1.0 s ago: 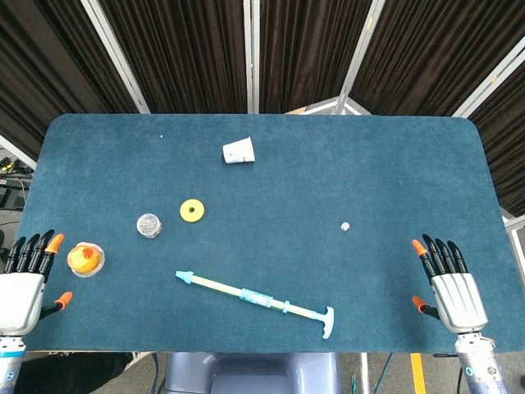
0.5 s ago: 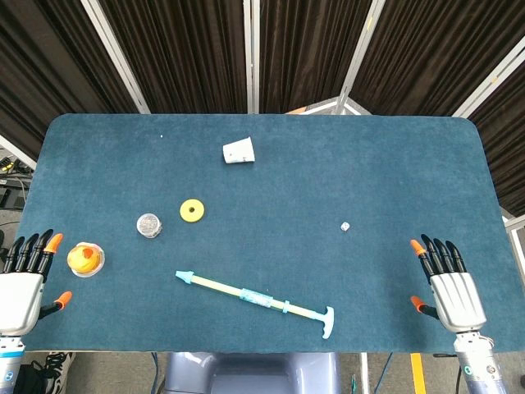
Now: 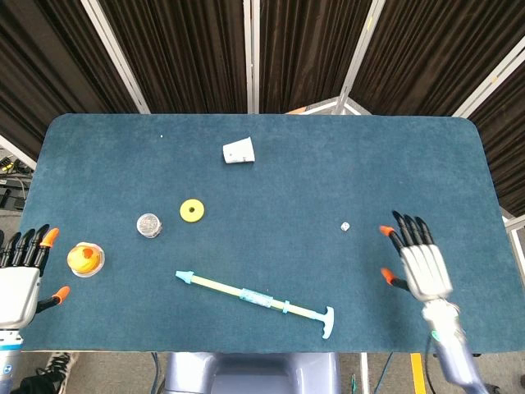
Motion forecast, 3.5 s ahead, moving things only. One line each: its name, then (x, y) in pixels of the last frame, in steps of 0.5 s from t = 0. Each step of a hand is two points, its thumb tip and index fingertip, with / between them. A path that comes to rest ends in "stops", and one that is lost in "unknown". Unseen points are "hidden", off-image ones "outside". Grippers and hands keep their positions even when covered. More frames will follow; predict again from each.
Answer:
small white die: (345, 227) (345, 227) (345, 227) (345, 227) (345, 226) (345, 225) (344, 218) (339, 265)
left robot hand: (68, 288)/(57, 229) (62, 282)/(48, 222) (64, 281)/(51, 222) (65, 281)/(54, 222) stops
right robot hand: (382, 269)/(380, 227) (337, 238)/(336, 209) (334, 231)/(334, 209) (339, 230)/(341, 215) (343, 229)/(344, 219) (344, 228)/(343, 223) (343, 222)/(343, 215) (353, 230)/(351, 202)

